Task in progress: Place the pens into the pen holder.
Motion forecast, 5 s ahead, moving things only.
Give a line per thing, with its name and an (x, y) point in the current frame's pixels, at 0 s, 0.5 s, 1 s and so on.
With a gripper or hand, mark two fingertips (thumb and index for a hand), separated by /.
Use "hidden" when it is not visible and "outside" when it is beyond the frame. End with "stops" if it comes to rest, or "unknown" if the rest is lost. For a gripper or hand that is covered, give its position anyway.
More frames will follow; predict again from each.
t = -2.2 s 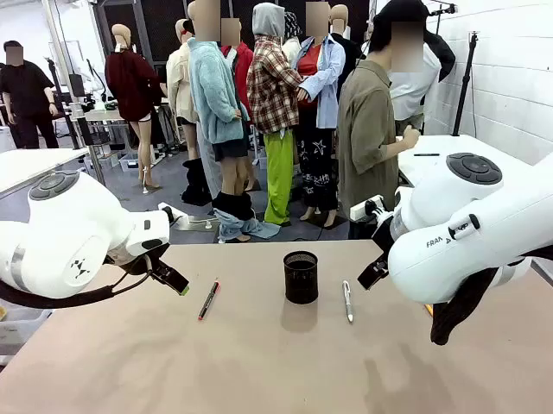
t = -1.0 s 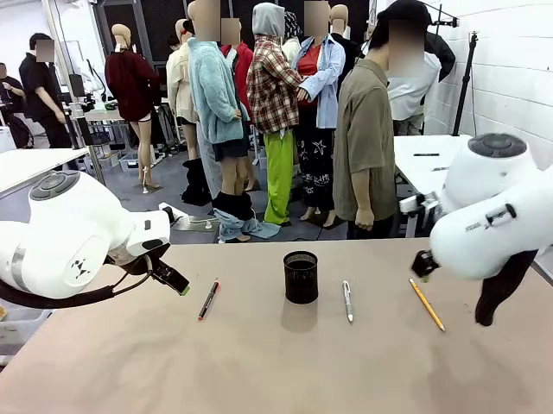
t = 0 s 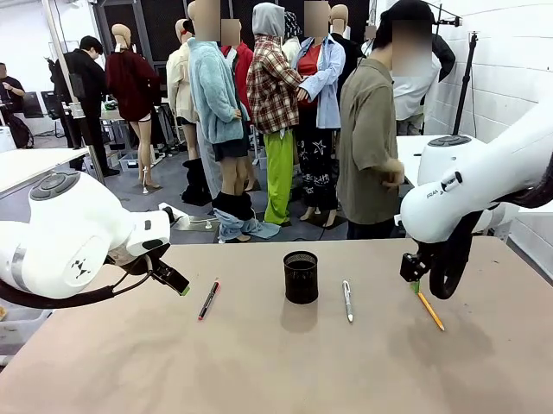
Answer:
yellow pencil with eraser: (427, 304) (427, 304) (427, 304) (427, 305) (420, 296) (397, 267) (369, 239) (345, 232) (323, 221) (303, 214) (294, 220)
orange pencil: hidden hidden hidden (471, 135) (460, 120) hidden (414, 121) (410, 119) (409, 120) (410, 122) hidden
hand on the left: (400, 174)/(397, 184) (412, 172)/(413, 179) (425, 169)/(430, 174) (447, 150)/(452, 153) (448, 126)/(454, 128) (430, 120)/(435, 122) (413, 122)/(418, 125) (406, 123)/(411, 127) (404, 123)/(410, 127) (405, 123)/(411, 127) outside
robot's right gripper: (450, 279)/(416, 289) (446, 287)/(412, 297) (439, 295)/(416, 301) (425, 301)/(419, 302) (420, 301)/(417, 301) (405, 264)/(403, 265) (359, 232)/(358, 233) (343, 228)/(342, 229) (318, 220)/(318, 221) (301, 210)/(301, 212) (289, 217)/(290, 219)

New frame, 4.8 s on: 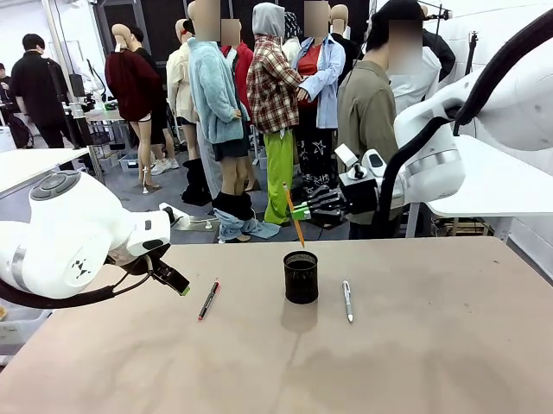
yellow pencil with eraser: (294, 216) (294, 226) (295, 236) (290, 267) stops
orange pencil: hidden hidden (411, 114) hidden (416, 132) hidden hidden hidden hidden hidden hidden
black pen with blue cap: hidden hidden hidden hidden (427, 154) (427, 154) (425, 148) (423, 136) (420, 125) (417, 126) (414, 130)
white pen: hidden hidden (416, 115) hidden (420, 130) hidden hidden hidden (413, 122) (413, 126) (412, 130)
hand on the left: outside outside (413, 117)/(419, 120) (410, 125)/(416, 129) (411, 155)/(416, 160) (420, 150)/(425, 155) (422, 143)/(427, 147) (420, 134)/(425, 137) (418, 125)/(423, 128) (416, 125)/(422, 129) (415, 127)/(421, 132)
hand on the right: outside outside (410, 115)/(416, 113) outside (416, 130)/(421, 135) outside outside outside (406, 123)/(412, 125) (405, 126)/(411, 128) (403, 129)/(409, 131)
robot's left gripper: (186, 291)/(160, 275) (186, 291)/(160, 275) (186, 291)/(160, 275) (186, 291)/(160, 275) (186, 291)/(160, 275) (186, 291)/(160, 275) (186, 291)/(160, 275) (188, 292)/(163, 275) (198, 288)/(171, 274) (223, 297)/(195, 285) (220, 304)/(192, 291)
robot's right gripper: (292, 213)/(292, 215) (289, 224)/(289, 225) (291, 230)/(291, 233) (299, 221)/(303, 231) (366, 208)/(361, 219) (436, 228)/(419, 233) (516, 254)/(482, 254) stops

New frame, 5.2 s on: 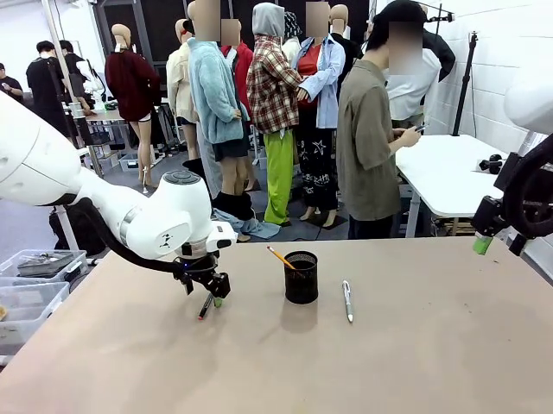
black pen with pink-red cap: (209, 299) (208, 299) (206, 296) (210, 284) (220, 260) (224, 260) (226, 262) (228, 262) (232, 257) (239, 247) (245, 239)
orange pencil: hidden hidden hidden (356, 151) (328, 165) (334, 171) (319, 178) (307, 185) (307, 185) (309, 193) (308, 202)
black pen with blue cap: (413, 132) (407, 135) (385, 139) (354, 150) (327, 163) (332, 170) (316, 177) (303, 183) (303, 183) (305, 190) (303, 198)
white pen: (412, 131) (406, 134) (385, 139) (355, 148) (326, 163) (332, 169) (316, 176) (303, 182) (303, 182) (305, 189) (303, 197)
hand on the left: (415, 128)/(421, 134) (409, 128)/(415, 134) (387, 133)/(393, 138) (358, 142)/(364, 148) (331, 155)/(336, 161) (338, 162)/(340, 170) (323, 169)/(325, 177) (312, 174)/(314, 182) (313, 175)/(314, 182) (317, 182)/(315, 190) (317, 190)/(314, 198)
hand on the right: (403, 130)/(409, 133) (399, 148)/(396, 155) (397, 152)/(397, 160) outside (382, 225)/(385, 232) (397, 241)/(399, 248) (387, 243)/(391, 249) (380, 245)/(384, 251) (382, 245)/(385, 251) (387, 244)/(389, 250) (390, 242)/(392, 249)
robot's left gripper: (218, 304)/(192, 292) (214, 303)/(201, 297) (207, 299)/(204, 298) (211, 285)/(208, 284) (233, 252)/(230, 251) (228, 259)/(227, 258) (229, 267)/(229, 265) (230, 265)/(230, 263) (234, 260)/(236, 258) (242, 247)/(243, 245) (247, 241)/(248, 239)

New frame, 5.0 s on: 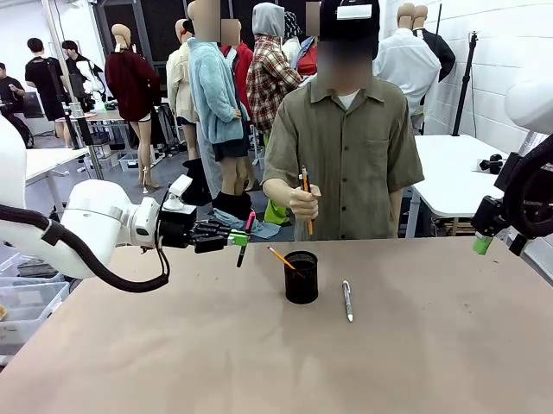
black pen with pink-red cap: (245, 239) (163, 230) (64, 225) (129, 231) (220, 220) (260, 217) (289, 220) (296, 230) (296, 240) (301, 255) (305, 271)
orange pencil: (308, 202) (304, 237) (302, 263) (302, 274) stops
black pen with blue cap: (303, 198) (302, 235) (304, 266) (299, 279) stops
white pen: (303, 197) (301, 234) (303, 264) (304, 273) stops
hand on the left: (317, 190)/(314, 198) (315, 224)/(310, 232) (317, 217)/(311, 225) (314, 192)/(308, 196) (279, 245)/(275, 251) (275, 245)/(271, 251) (273, 245)/(269, 251) (279, 244)/(274, 250) (286, 245)/(282, 251) (290, 244)/(286, 250) (295, 244)/(290, 250)
robot's left gripper: (247, 241)/(248, 239) (159, 230)/(161, 228) (53, 231)/(58, 228) (126, 237)/(129, 234) (229, 224)/(231, 221) (274, 214)/(275, 211) (291, 222)/(292, 220) (299, 234)/(300, 232) (297, 238)/(299, 235) (291, 233)/(296, 226) (239, 208)/(241, 204)

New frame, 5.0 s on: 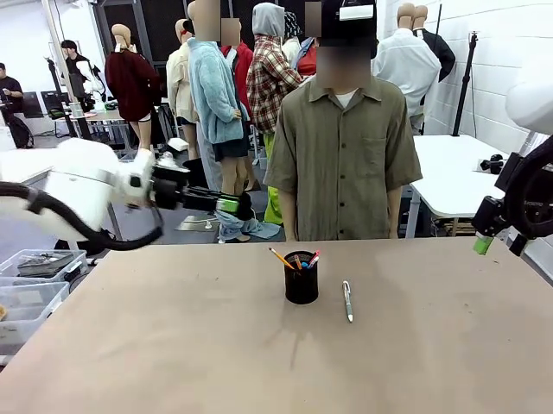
hand on the left: (295, 244)/(290, 250) (296, 243)/(292, 250) (297, 242)/(292, 249) (287, 242)/(282, 249) (282, 243)/(277, 250) stops
hand on the right: (390, 241)/(392, 248) (391, 241)/(393, 248) (391, 241)/(393, 248) (381, 241)/(383, 248) (374, 241)/(377, 248) outside outside outside outside outside outside
robot's left gripper: (239, 208)/(241, 204) (180, 223)/(173, 220) (132, 246)/(118, 245) (120, 258)/(105, 256) stops
robot's right gripper: (514, 253)/(480, 251) (514, 253)/(480, 251) (514, 253)/(480, 251) (514, 253)/(480, 251) (513, 253)/(478, 250) (433, 235)/(398, 237) (393, 255)/(361, 257) (373, 275)/(342, 277) (368, 283)/(338, 285) (368, 283)/(339, 286) (368, 292)/(338, 294)

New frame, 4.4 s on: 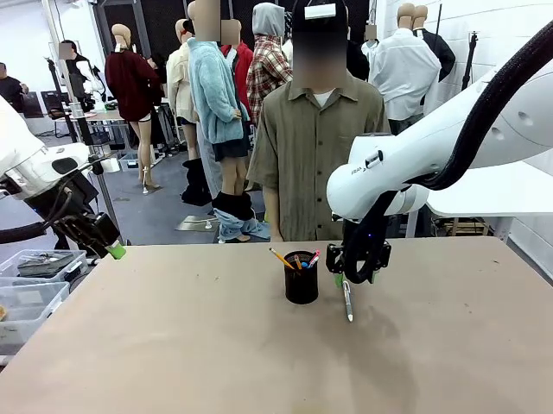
silver pen with grey grip: (347, 301) (347, 301) (347, 301) (349, 301) (354, 299) (362, 291) (379, 251) (360, 223) (339, 216) (322, 211) (309, 207)
robot's right gripper: (369, 282)/(339, 285) (368, 291)/(338, 293) (367, 294)/(337, 297) (368, 297)/(342, 299) (358, 298)/(350, 299) (358, 298)/(354, 298) (384, 255)/(379, 255) (352, 217)/(350, 217) (344, 217)/(342, 218) (310, 209)/(310, 211) (304, 206)/(304, 208)

